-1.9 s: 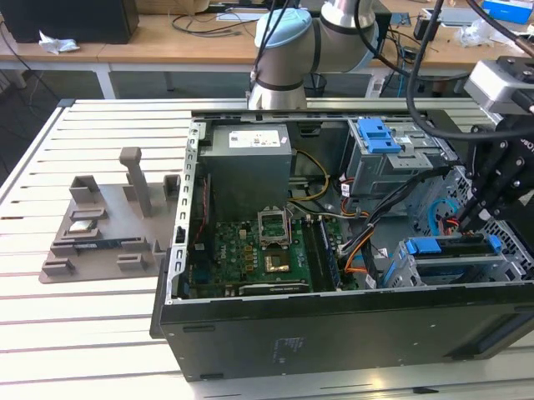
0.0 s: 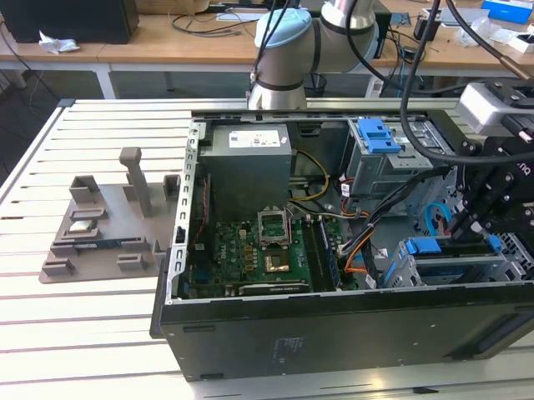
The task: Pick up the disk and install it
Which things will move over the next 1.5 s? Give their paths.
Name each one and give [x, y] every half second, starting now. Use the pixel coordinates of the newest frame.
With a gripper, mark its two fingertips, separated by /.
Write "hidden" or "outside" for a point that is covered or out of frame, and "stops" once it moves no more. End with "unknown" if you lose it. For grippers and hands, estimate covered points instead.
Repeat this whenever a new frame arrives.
black robot gripper: [451, 235]/[458, 240] [451, 236]/[459, 241] [453, 233]/[462, 239] [457, 225]/[466, 233]

